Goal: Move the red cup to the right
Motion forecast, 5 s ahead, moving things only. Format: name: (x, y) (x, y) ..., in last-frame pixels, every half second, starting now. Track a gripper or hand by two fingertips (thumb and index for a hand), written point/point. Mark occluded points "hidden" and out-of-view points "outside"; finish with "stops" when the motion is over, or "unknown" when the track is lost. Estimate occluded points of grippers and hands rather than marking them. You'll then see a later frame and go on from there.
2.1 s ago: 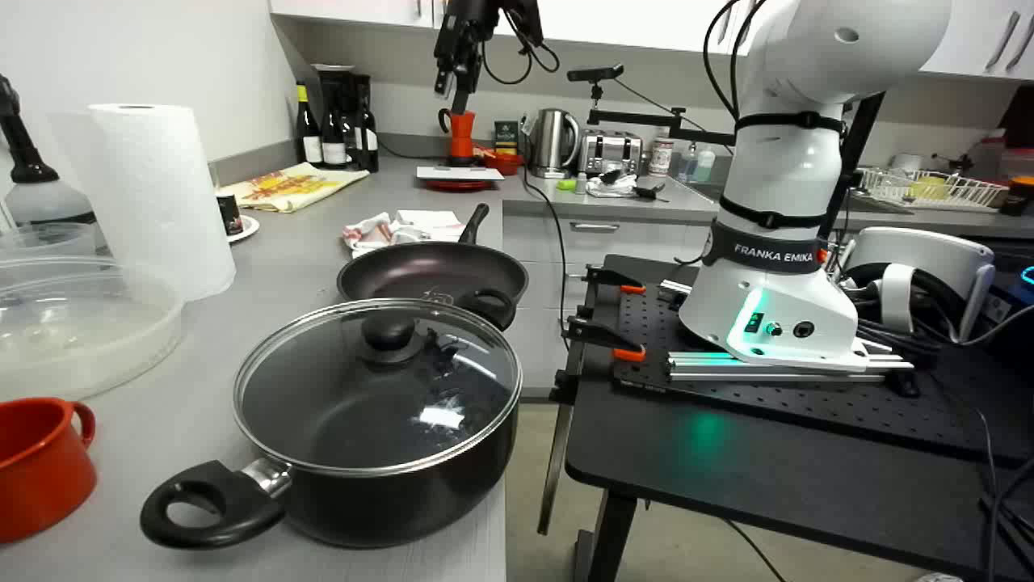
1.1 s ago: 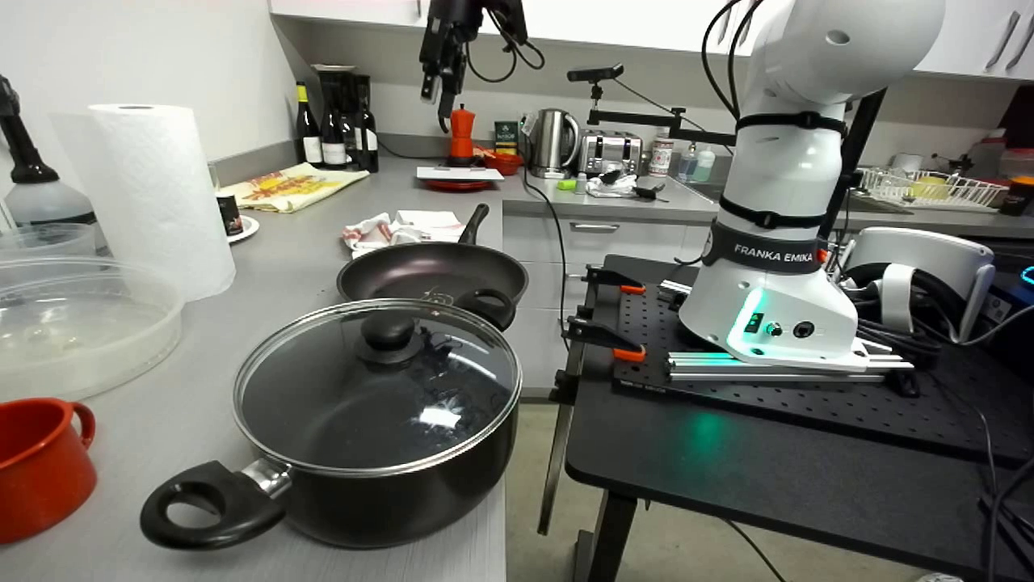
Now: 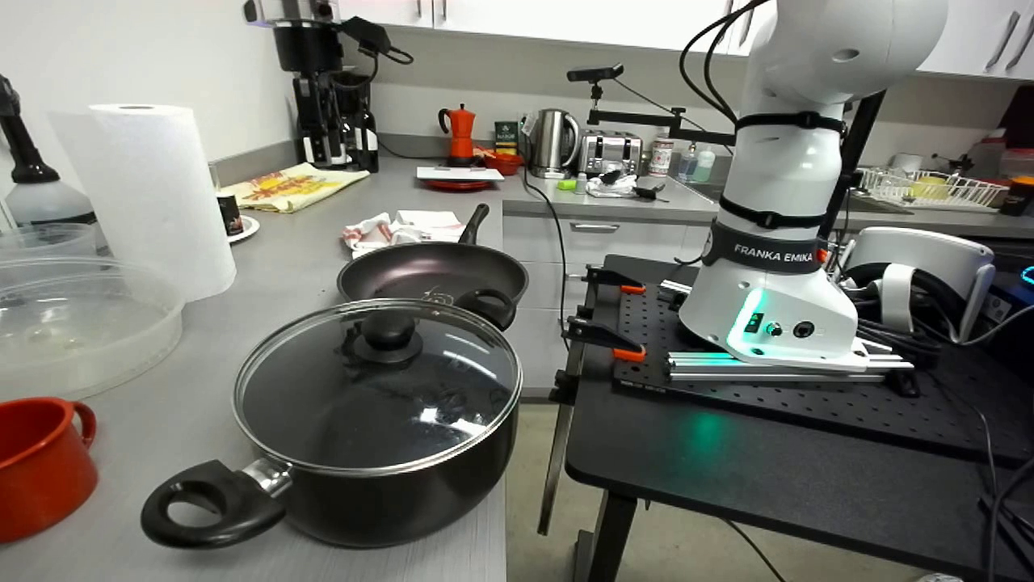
gripper: (336, 157)/(326, 167) (288, 177)/(287, 199) (236, 202)/(247, 233) (201, 228)/(216, 263) (173, 260)/(195, 297) (140, 295)/(178, 332) (132, 325)/(185, 353) (118, 346)/(183, 363) (74, 359)/(150, 373) (56, 345)/(135, 356) (62, 343)/(139, 352)

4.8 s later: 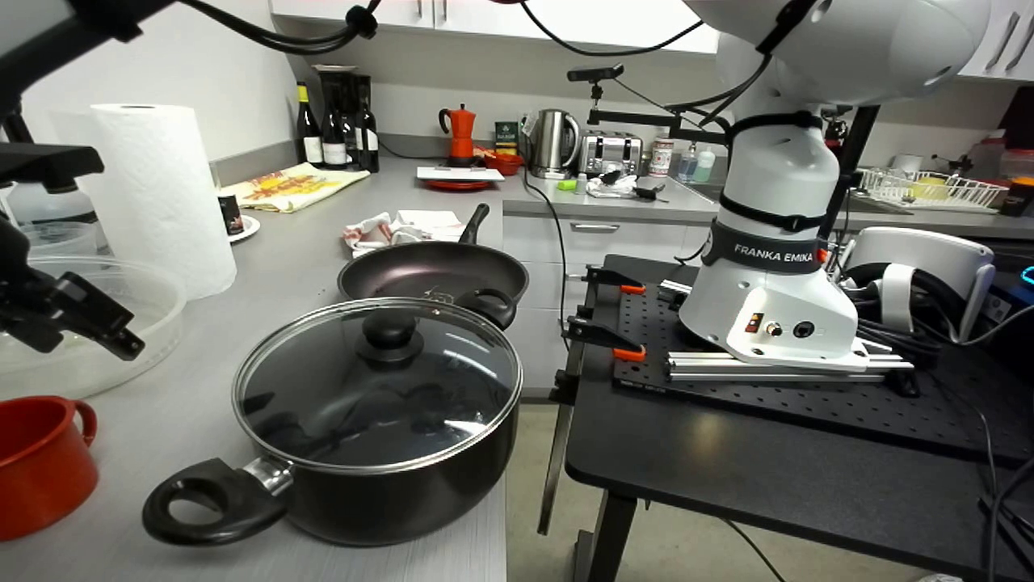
red cup: (32, 467) (32, 467) (32, 467) (32, 467) (32, 467) (32, 467) (24, 467) (16, 466) (15, 454) (37, 412) (54, 370)
human hand: outside (929, 103)/(911, 120) (921, 110)/(902, 124) (942, 111)/(920, 126) (947, 113)/(924, 127) (945, 111)/(923, 125) (946, 98)/(926, 110) (948, 85)/(930, 95) (947, 76)/(931, 85) (943, 77)/(927, 87) (938, 76)/(921, 88)
gripper: (62, 342)/(139, 351) (62, 343)/(139, 352) (63, 342)/(142, 349) (62, 355)/(145, 357) (51, 396)/(140, 393) (72, 412)/(128, 410) (89, 414)/(104, 413) (77, 424)/(93, 423) (57, 409)/(74, 407) (89, 368)/(105, 367) (131, 340)/(146, 340)

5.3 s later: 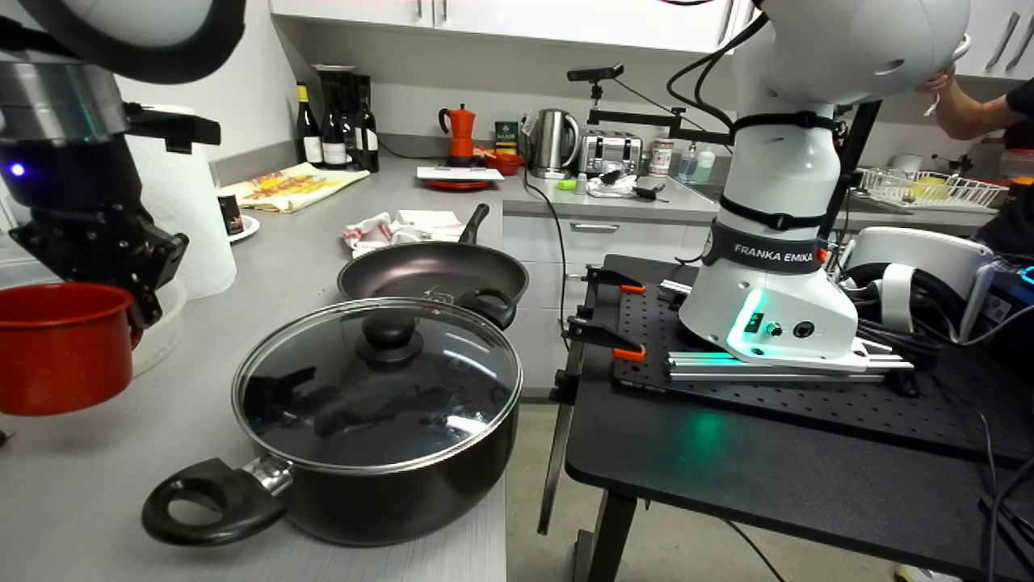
red cup: (58, 348) (66, 300) (95, 253) (130, 216) (169, 210) (204, 198) (214, 185) (224, 172) (244, 161) (281, 152) (311, 148)
human hand: (934, 74)/(918, 86) (926, 77)/(909, 90) (912, 80)/(893, 95) (909, 78)/(889, 95) (908, 80)/(889, 98) (903, 90)/(888, 105) (918, 92)/(901, 104) (933, 95)/(915, 103) (932, 106)/(912, 113) (906, 129)/(885, 141) (886, 146)/(866, 162)
gripper: (135, 323)/(150, 324) (141, 289)/(155, 293) (169, 251)/(179, 256) (201, 235)/(207, 240) (235, 238)/(239, 243) (264, 232)/(265, 236) (267, 205)/(265, 208) (270, 209)/(267, 212) (285, 203)/(282, 206) (320, 186)/(315, 187) (337, 177)/(330, 177)

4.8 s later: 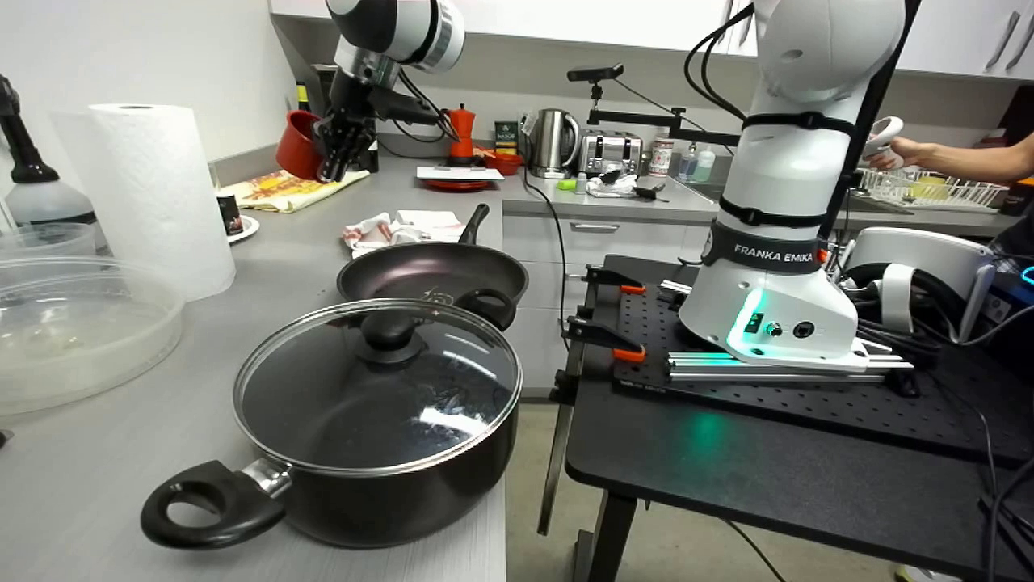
red cup: (304, 147) (323, 148) (341, 149) (359, 151) (372, 168) (376, 184) (378, 199) (380, 209) (376, 209) stops
human hand: (890, 142)/(869, 158) (879, 152)/(861, 167) (867, 161)/(854, 176) (856, 172)/(846, 186) (851, 198)/(843, 213) (850, 208)/(842, 223) (850, 212)/(842, 227) (850, 215)/(842, 230) (850, 213)/(842, 228) (853, 202)/(844, 217) (863, 176)/(851, 192)
gripper: (334, 180)/(328, 180) (339, 174)/(333, 173) (352, 172)/(345, 171) (369, 173)/(362, 171) (378, 182)/(372, 180) (378, 212)/(372, 210) (379, 220)/(373, 218) (380, 224)/(374, 222) (380, 224)/(372, 222) (385, 223)/(359, 218) (381, 214)/(342, 206)

